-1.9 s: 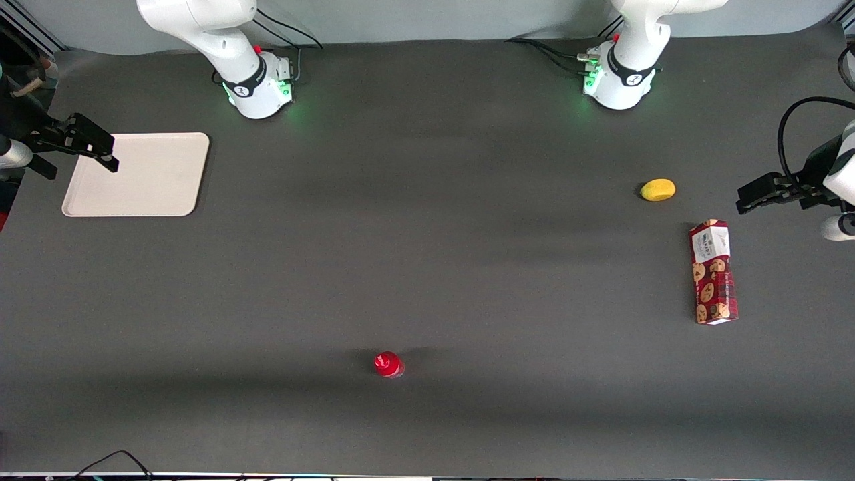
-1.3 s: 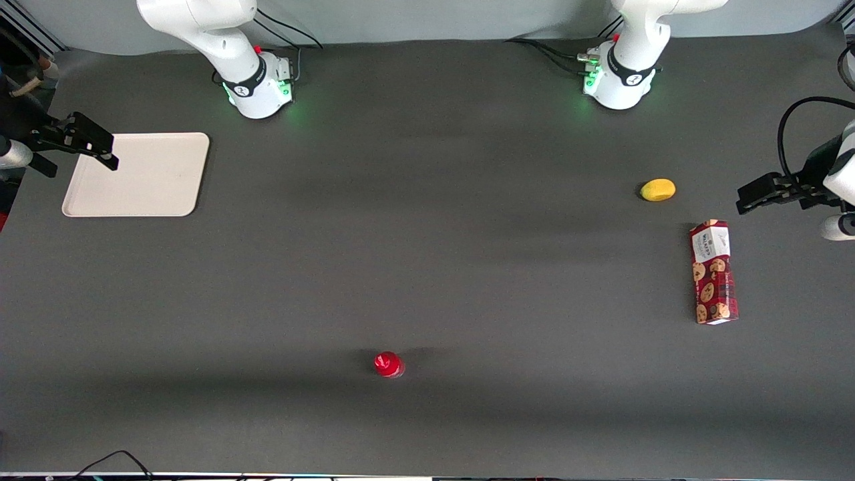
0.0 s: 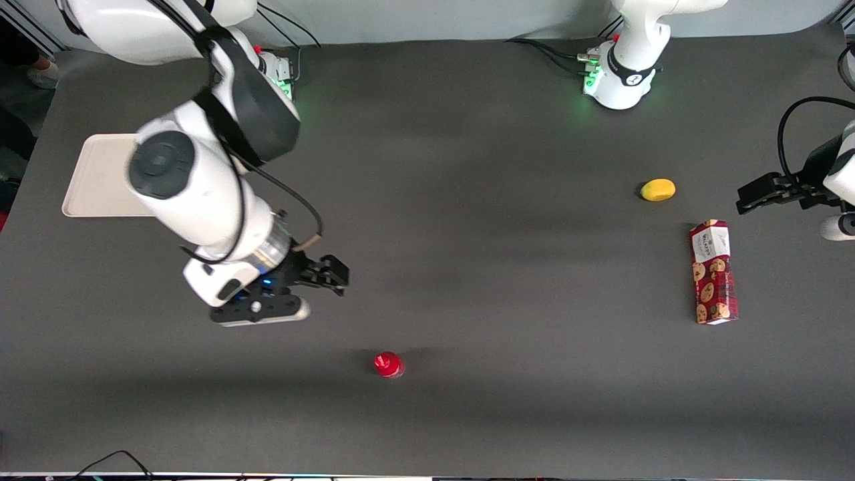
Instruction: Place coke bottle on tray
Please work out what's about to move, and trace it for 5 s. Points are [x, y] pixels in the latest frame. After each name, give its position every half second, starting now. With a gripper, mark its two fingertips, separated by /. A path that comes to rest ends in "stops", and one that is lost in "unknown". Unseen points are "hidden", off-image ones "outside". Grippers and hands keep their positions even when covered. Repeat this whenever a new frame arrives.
red coke bottle: [389, 365] [389, 365] [389, 365] [389, 365] [389, 365] [389, 365] [375, 336] [335, 279] [235, 171] [114, 110] [68, 115]
gripper: [291, 297]/[340, 292] [330, 344]/[375, 343] [347, 365]/[391, 365] [351, 371]/[391, 371] [361, 368]/[397, 369] [371, 372]/[385, 372] [364, 358]/[379, 359] [315, 291]/[333, 290] [218, 164]/[240, 161] [74, 108]/[98, 103] outside/[11, 122]

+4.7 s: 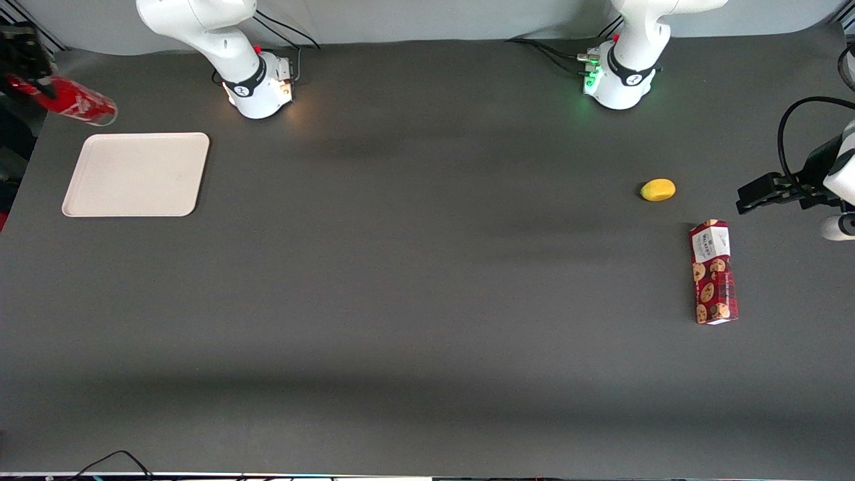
red coke bottle: [71, 99] [66, 123] [62, 148] [58, 172] [71, 173] stops
gripper: [32, 103]/[55, 97] outside/[12, 145] [18, 185]/[33, 179] [34, 172]/[47, 167] [48, 171]/[60, 166] [53, 165]/[65, 160] [45, 169]/[73, 155] [27, 179]/[63, 158] [2, 169]/[51, 146] [46, 147]/[108, 134] [46, 179]/[109, 170]

